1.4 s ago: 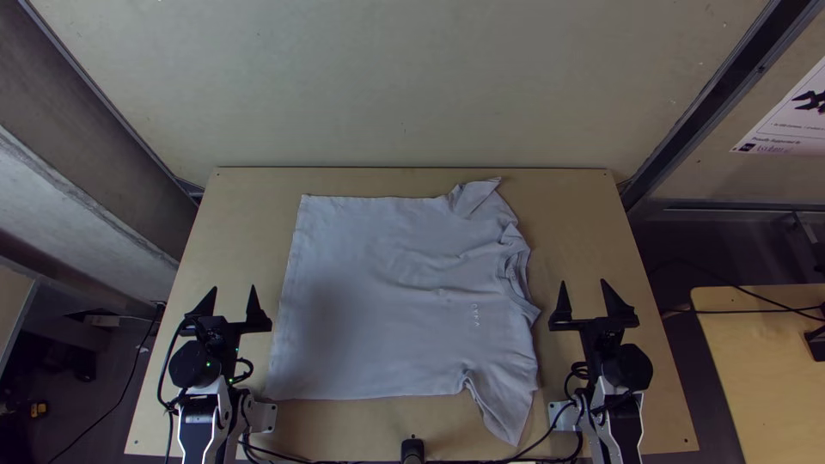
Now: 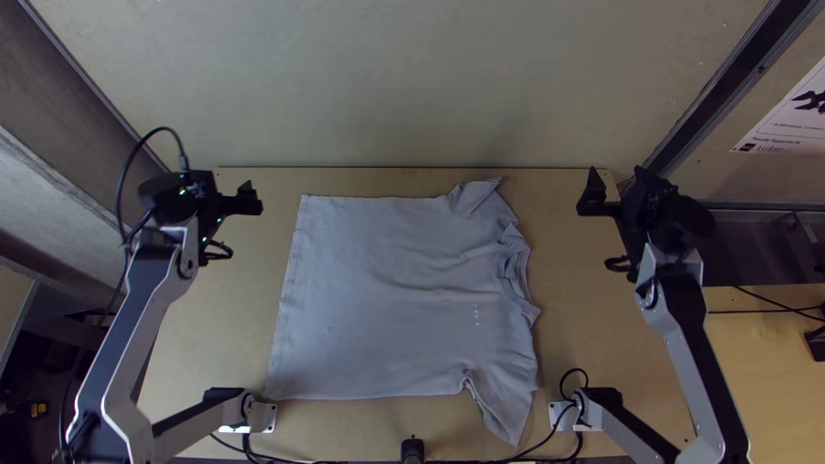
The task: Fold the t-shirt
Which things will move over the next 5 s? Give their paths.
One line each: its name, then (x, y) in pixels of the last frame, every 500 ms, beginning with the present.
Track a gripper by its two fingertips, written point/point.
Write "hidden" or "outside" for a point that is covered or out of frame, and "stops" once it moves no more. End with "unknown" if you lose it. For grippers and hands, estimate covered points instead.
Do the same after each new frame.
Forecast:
light grey t-shirt: (402, 299) (402, 299) (402, 299) (402, 299) (402, 299) (402, 299) (402, 299) (403, 298) (407, 289) (414, 267) (411, 265)
robot's left gripper: (207, 177)/(252, 180) (249, 165)/(286, 166) (270, 181)/(302, 181) (280, 200)/(311, 200) (286, 197)/(316, 198) (287, 194)/(318, 195) (287, 193)/(318, 193) (286, 193)/(317, 193) (285, 184)/(316, 184) (293, 166)/(293, 166) (287, 169)/(287, 169)
robot's right gripper: (586, 165)/(634, 164) (559, 151)/(598, 155) (540, 158)/(574, 166) (534, 167)/(567, 176) (531, 174)/(561, 185) (517, 187)/(546, 194) (495, 200)/(523, 204) (480, 203)/(509, 203) (503, 190)/(532, 192) (507, 156)/(538, 159) (500, 166)/(529, 168)

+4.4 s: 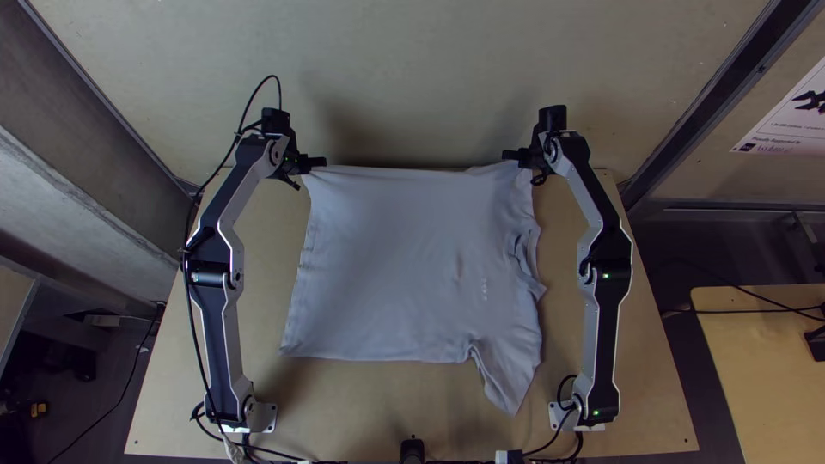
robot's left gripper: (297, 166)/(297, 166) (285, 169)/(285, 169) (298, 176)/(298, 176) (296, 193)/(296, 193) (292, 212)/(292, 212) (295, 234)/(295, 234) (280, 244)/(311, 243) (262, 219)/(296, 215) (252, 270)/(289, 273) (255, 327)/(289, 340) (262, 339)/(294, 355)
robot's right gripper: (509, 158)/(539, 162) (498, 164)/(528, 165) (508, 178)/(539, 179) (509, 197)/(541, 197) (507, 216)/(540, 216) (506, 234)/(537, 234) (512, 233)/(543, 235) (539, 224)/(575, 230) (552, 271)/(593, 282) (545, 308)/(585, 318) (542, 320)/(582, 329)

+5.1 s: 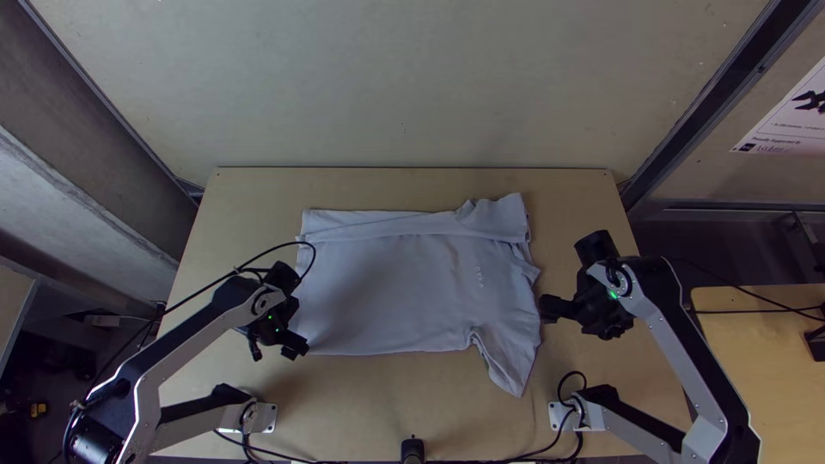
light grey t-shirt: (414, 282) (414, 282) (415, 280) (415, 278) (415, 275) (415, 266) (416, 255) (417, 245) (418, 241) stops
robot's left gripper: (263, 340)/(294, 356) (272, 336)/(303, 353) (269, 322)/(301, 336) (264, 321)/(297, 334) (261, 314)/(295, 324) (268, 308)/(268, 308) (271, 273)/(271, 273) (284, 237)/(284, 237) (296, 219)/(296, 219) (282, 204)/(312, 214) (279, 204)/(310, 208)
robot's right gripper: (541, 321)/(582, 330) (530, 339)/(569, 344) (516, 351)/(554, 352) (504, 355)/(540, 352) (509, 341)/(545, 338) (520, 321)/(557, 322) (522, 284)/(559, 286) (518, 251)/(554, 253) (509, 228)/(542, 229) (508, 220)/(540, 220) (527, 208)/(562, 210)

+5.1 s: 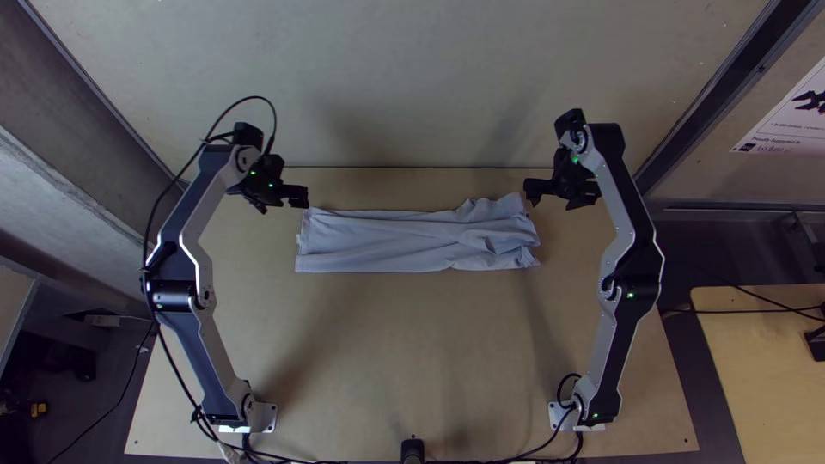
light grey t-shirt: (418, 238) (418, 238) (418, 238) (418, 238) (421, 238) (424, 238) (388, 238) (318, 236) (298, 237) (324, 235) (344, 235)
robot's left gripper: (275, 204)/(306, 207) (269, 226)/(291, 218) (275, 235)/(291, 223) (305, 243)/(321, 233) (334, 240)/(354, 233) (332, 238)/(357, 232) (290, 237)/(316, 228) (216, 234)/(245, 226) (202, 221)/(237, 223) (255, 205)/(291, 217) (313, 211)/(345, 226)
robot's right gripper: (531, 205)/(567, 208) (546, 192)/(584, 196) (542, 209)/(581, 213) (540, 212)/(579, 215) (541, 212)/(580, 216) (541, 216)/(580, 220) (540, 214)/(580, 218) (539, 211)/(578, 214) (540, 217)/(579, 219) (543, 217)/(582, 220) (547, 225)/(586, 229)

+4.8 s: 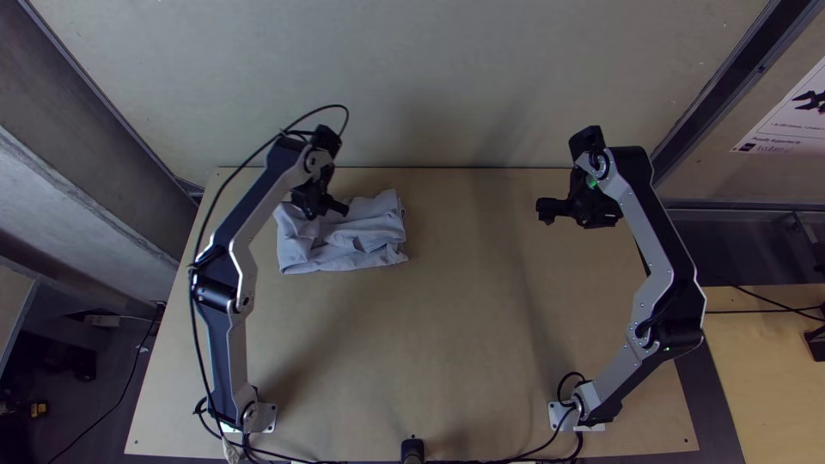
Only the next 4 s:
light grey t-shirt: (339, 235) (351, 235) stops
robot's left gripper: (293, 203)/(327, 218) (348, 217)/(379, 231) (395, 217)/(427, 215) (388, 214)/(419, 214) (291, 150)/(330, 149) (174, 163)/(224, 159) (139, 236)/(198, 236) (152, 266)/(208, 262) (210, 282)/(252, 280)
robot's right gripper: (546, 223)/(585, 226) (545, 231)/(584, 234) (539, 246)/(578, 247) (545, 240)/(584, 241) (574, 193)/(620, 192) (638, 180)/(699, 183) (668, 272)/(736, 274) (614, 275)/(671, 275) (557, 281)/(599, 277)

